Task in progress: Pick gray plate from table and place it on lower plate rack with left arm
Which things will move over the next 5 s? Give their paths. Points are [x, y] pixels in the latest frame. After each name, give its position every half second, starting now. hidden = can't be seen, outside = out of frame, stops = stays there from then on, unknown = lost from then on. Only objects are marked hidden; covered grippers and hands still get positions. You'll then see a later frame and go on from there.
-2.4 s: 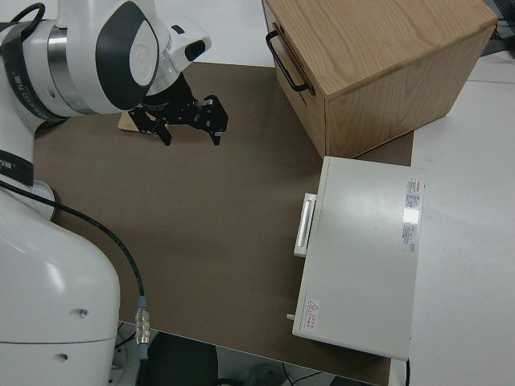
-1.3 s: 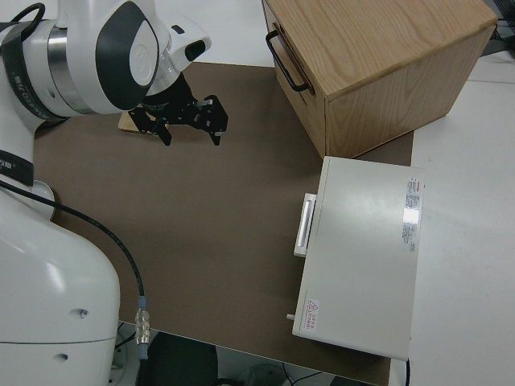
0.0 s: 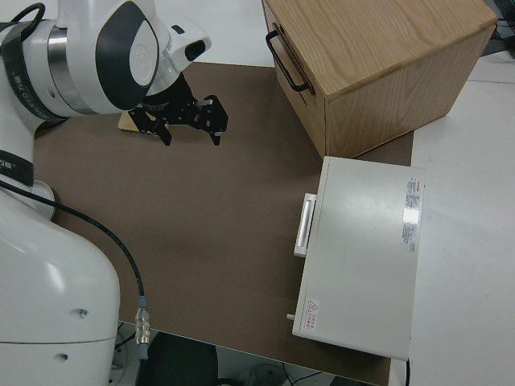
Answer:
gray plate: [27, 206] [27, 206] [27, 206] [27, 206] [27, 206] [29, 204] [28, 199] [24, 191] [22, 186] hidden hidden

